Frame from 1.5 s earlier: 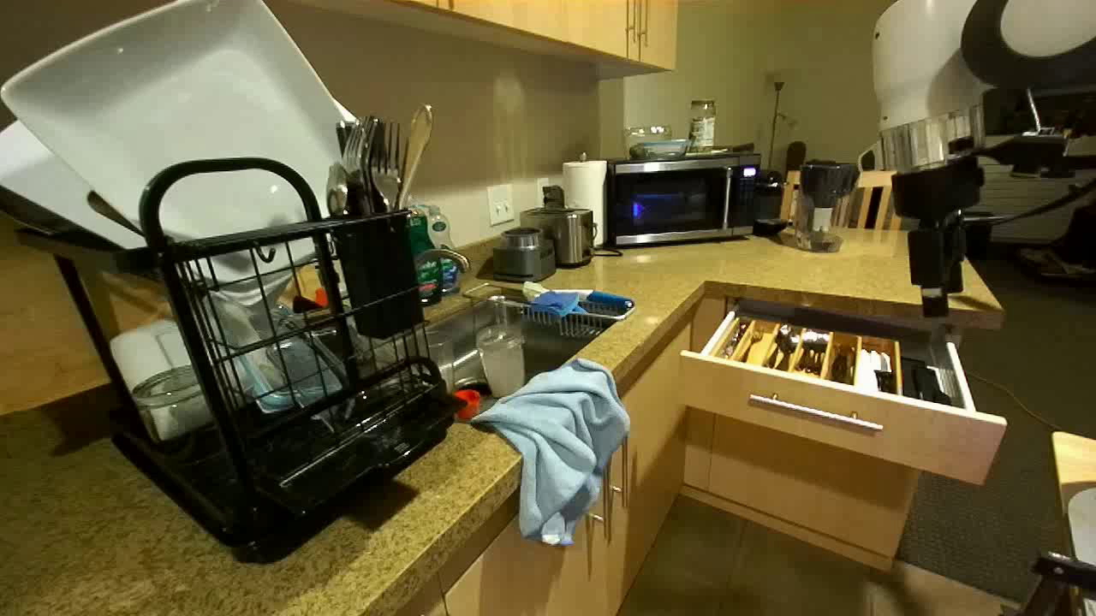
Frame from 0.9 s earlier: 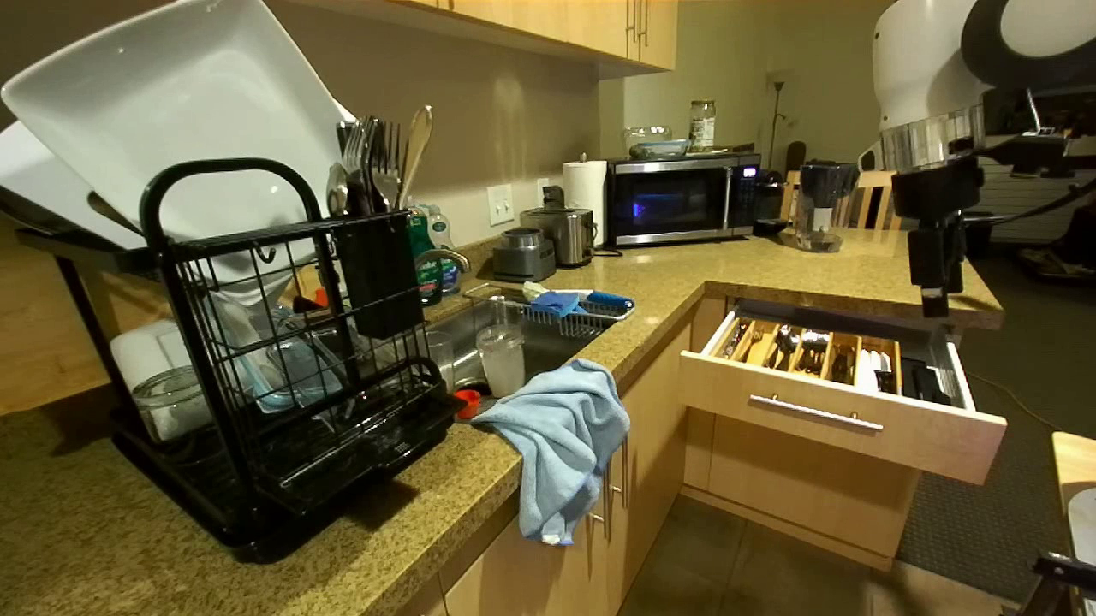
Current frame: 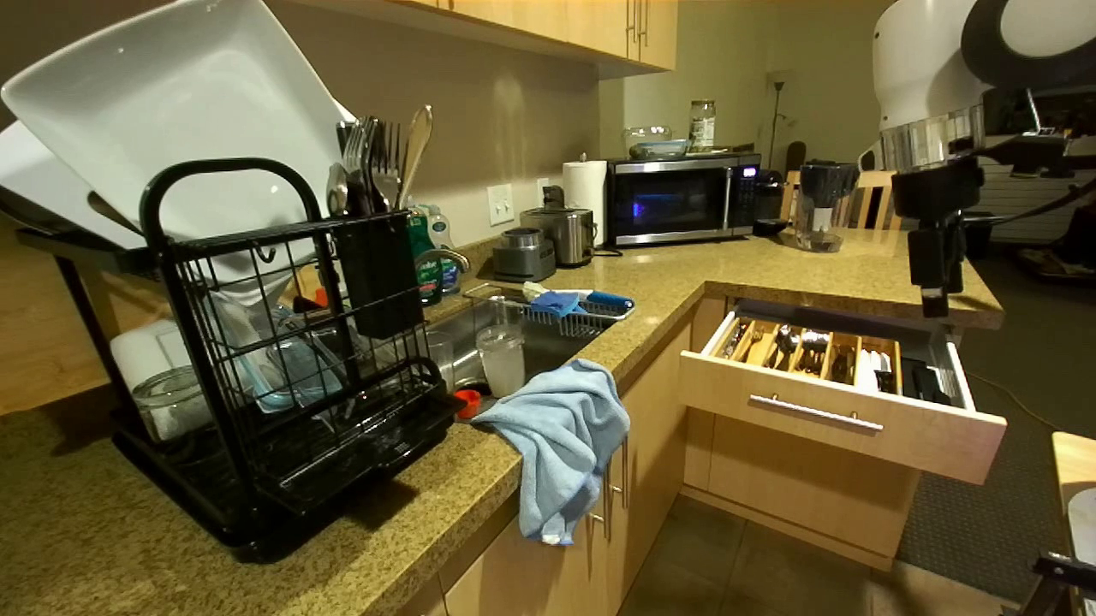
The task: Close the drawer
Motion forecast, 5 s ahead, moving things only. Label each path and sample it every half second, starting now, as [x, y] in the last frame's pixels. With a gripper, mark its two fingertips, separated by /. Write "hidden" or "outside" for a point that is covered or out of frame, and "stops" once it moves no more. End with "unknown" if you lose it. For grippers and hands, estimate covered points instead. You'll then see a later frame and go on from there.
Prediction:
gripper: [951, 292]/[936, 314] [951, 295]/[936, 318] [919, 349]/[903, 381] [857, 360]/[833, 395] [815, 366]/[791, 405] [783, 362]/[762, 403] [756, 366]/[741, 408] [730, 383]/[717, 428] [712, 381]/[701, 425] [712, 362]/[700, 403] [714, 356]/[702, 396]

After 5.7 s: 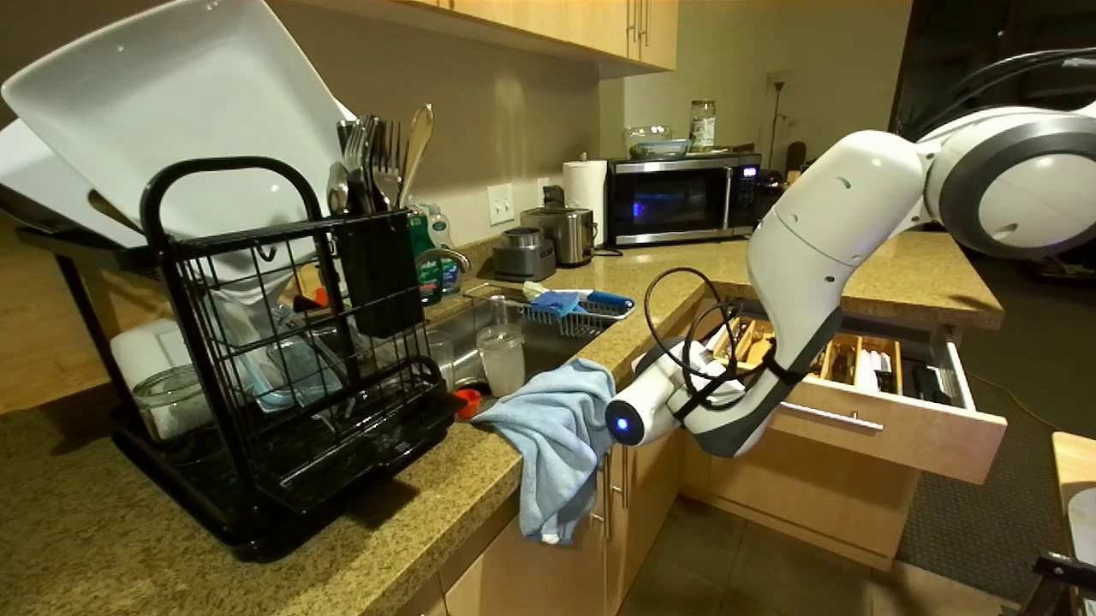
gripper: [711, 359]/[700, 398] [712, 352]/[701, 389] [715, 358]/[706, 395] [721, 362]/[714, 398] [722, 361]/[715, 396] [722, 358]/[713, 393] [723, 354]/[714, 388] [727, 349]/[718, 383] [727, 349]/[718, 383] [728, 353]/[719, 387] [725, 376]/[717, 412]

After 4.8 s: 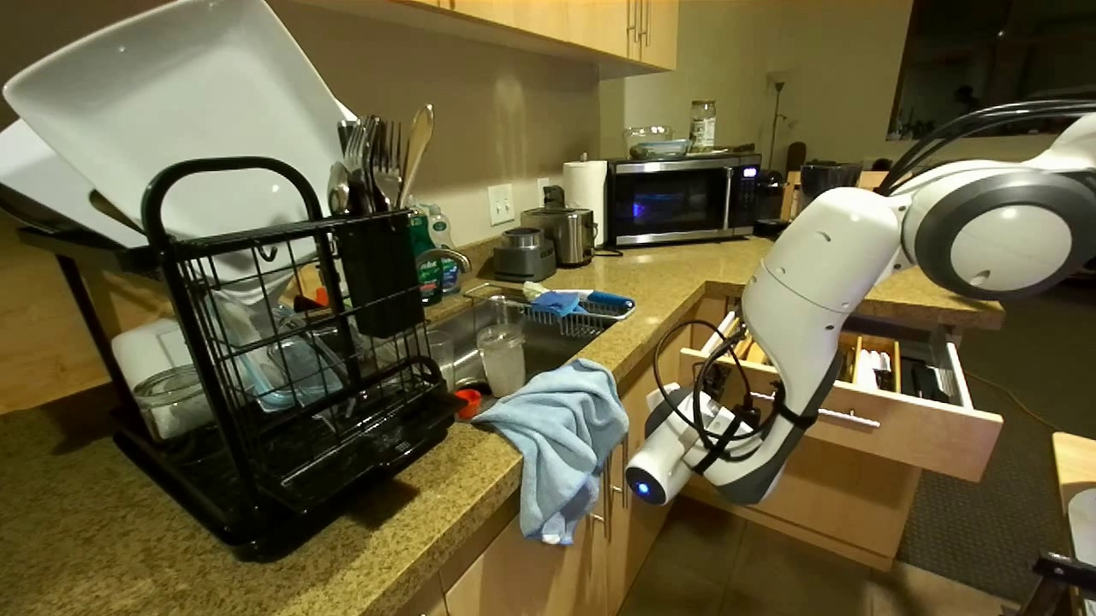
wooden cutlery drawer: [837, 388] [837, 388] [837, 388] [837, 388] [836, 388] [836, 388] [837, 383] [839, 370] [841, 365] stops
gripper: [726, 368]/[717, 403] [726, 381]/[718, 414] [727, 386]/[724, 402] [728, 390]/[728, 390] [732, 381]/[732, 381] [731, 380]/[731, 381] [733, 376]/[733, 376] [754, 347]/[754, 347] [766, 323]/[766, 323] [757, 343]/[757, 343] [759, 371]/[759, 372]

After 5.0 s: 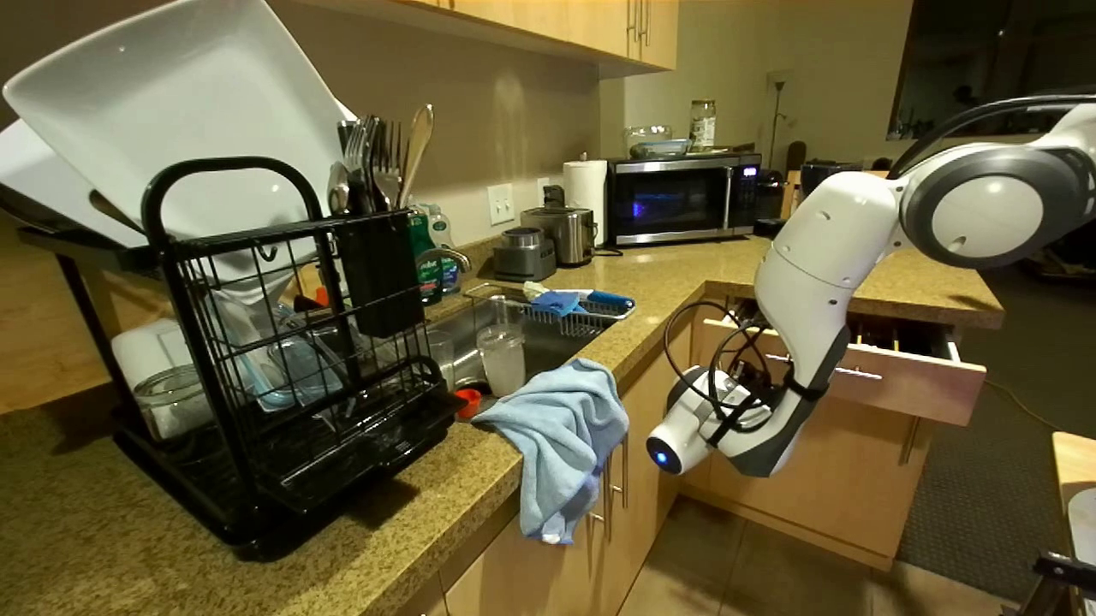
gripper: [759, 371]/[759, 372] [778, 356]/[778, 356] [788, 346]/[788, 346] [798, 341]/[798, 342] [801, 342]/[801, 342] [806, 335]/[806, 335] [816, 320]/[816, 321] [799, 327]/[799, 327] [770, 341]/[771, 342] [765, 333]/[766, 333] [773, 331]/[773, 331]

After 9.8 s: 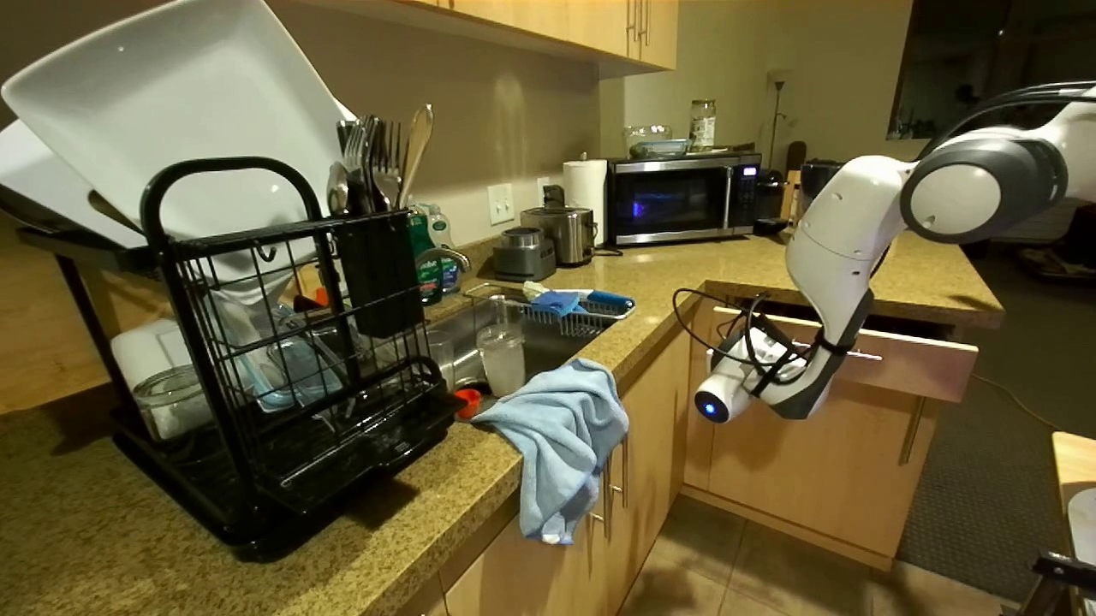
gripper: [782, 336]/[782, 337] [786, 333]/[786, 333] [801, 330]/[801, 331] [816, 329]/[816, 329] [823, 325]/[824, 326] [810, 336]/[810, 337] [798, 347]/[798, 347] [791, 353]/[791, 354] [786, 349]/[786, 349] [797, 346]/[797, 346] [797, 346]/[797, 346]

